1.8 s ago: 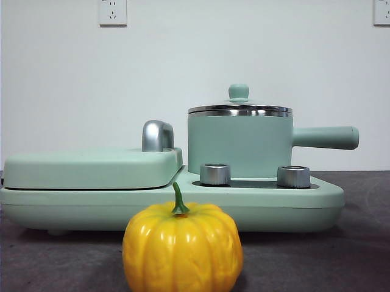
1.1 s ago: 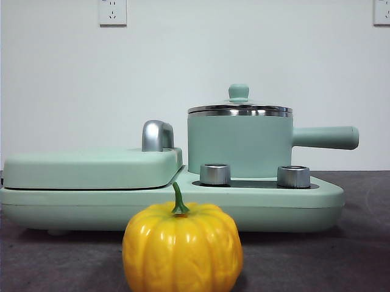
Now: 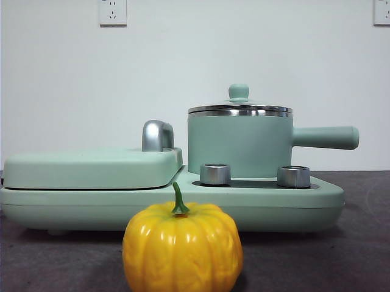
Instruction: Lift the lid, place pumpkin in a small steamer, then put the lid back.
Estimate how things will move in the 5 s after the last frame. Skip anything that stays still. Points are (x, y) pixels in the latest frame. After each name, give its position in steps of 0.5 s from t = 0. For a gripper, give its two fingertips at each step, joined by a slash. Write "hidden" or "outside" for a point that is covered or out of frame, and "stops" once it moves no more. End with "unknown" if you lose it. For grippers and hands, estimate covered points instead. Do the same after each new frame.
left gripper: outside outside outside (60, 17)/(62, 14) (80, 30)/(91, 25) (97, 24)/(114, 16) (143, 33)/(163, 24) (196, 50)/(217, 42) (226, 74)/(248, 67) (238, 90)/(255, 86) (244, 94)/(253, 91)
right gripper: outside outside outside (339, 11)/(342, 14) (318, 29)/(328, 32) (313, 33)/(331, 37) stops

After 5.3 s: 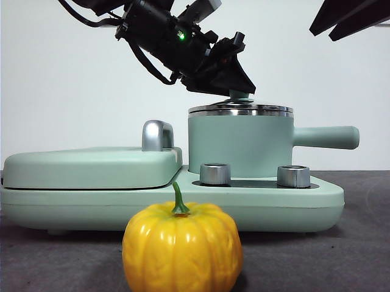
glass lid with green knob: (240, 102) (213, 69) (142, 42) (84, 33) (51, 26) (43, 24) stops
yellow toy pumpkin: (182, 248) (182, 248) (182, 248) (182, 248) (182, 248) (182, 248) (198, 232) (268, 167) (325, 98) (277, 59) (232, 86)
left gripper: (244, 94)/(253, 91) (218, 54)/(228, 50) (152, 26)/(162, 20) (96, 15)/(107, 10) (63, 7)/(75, 3) (55, 5)/(67, 2) stops
right gripper: (312, 33)/(331, 38) (312, 33)/(331, 38) (295, 28)/(312, 37) (257, 69)/(276, 74) (213, 152)/(237, 142) (189, 228)/(216, 197) (196, 255)/(221, 216) (261, 165)/(281, 150) (312, 88)/(340, 87) (259, 49)/(308, 55) (216, 81)/(256, 86)

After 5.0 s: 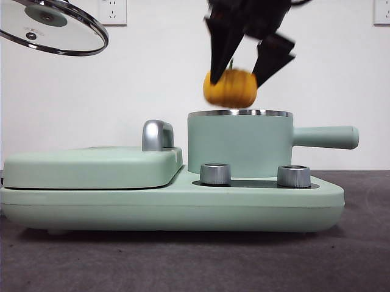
glass lid with green knob: (43, 24) (44, 23) (44, 23) (44, 23) (43, 24) (39, 30) (59, 20) (104, 26) (173, 50) (218, 70) (232, 85)
left gripper: (55, 4)/(67, 1) (56, 4)/(68, 0) (56, 4)/(68, 0) (56, 4)/(68, 0) (55, 5)/(67, 1) (51, 10)/(63, 5) outside outside (181, 32)/(191, 27) (223, 54)/(232, 51) (236, 70)/(245, 66)
right gripper: (214, 82)/(254, 87) (209, 125)/(246, 125) (206, 147)/(244, 146) (205, 145)/(246, 145) (213, 120)/(251, 123) (227, 58)/(257, 67) (268, 35)/(300, 46) (300, 16)/(335, 30) outside outside outside

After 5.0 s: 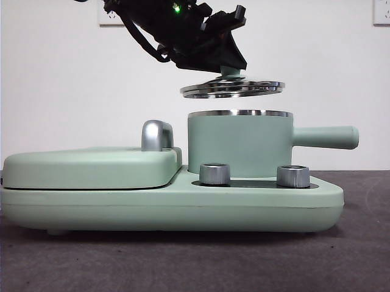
glass lid with green knob: (232, 84) (236, 96) (238, 98) (240, 102) stops
left gripper: (236, 69)/(245, 66) (240, 83)/(249, 79) (241, 86)/(250, 82) (244, 92)/(253, 89) (235, 81)/(247, 76) (196, 32)/(219, 17) (84, 33)/(109, 17) (3, 41)/(33, 28) (7, 33)/(16, 28) (4, 29)/(8, 25) outside
right gripper: outside outside outside outside outside outside (339, 29)/(374, 40) (278, 44)/(311, 55) (282, 45)/(292, 50) (284, 45)/(289, 49) (285, 46)/(289, 49)

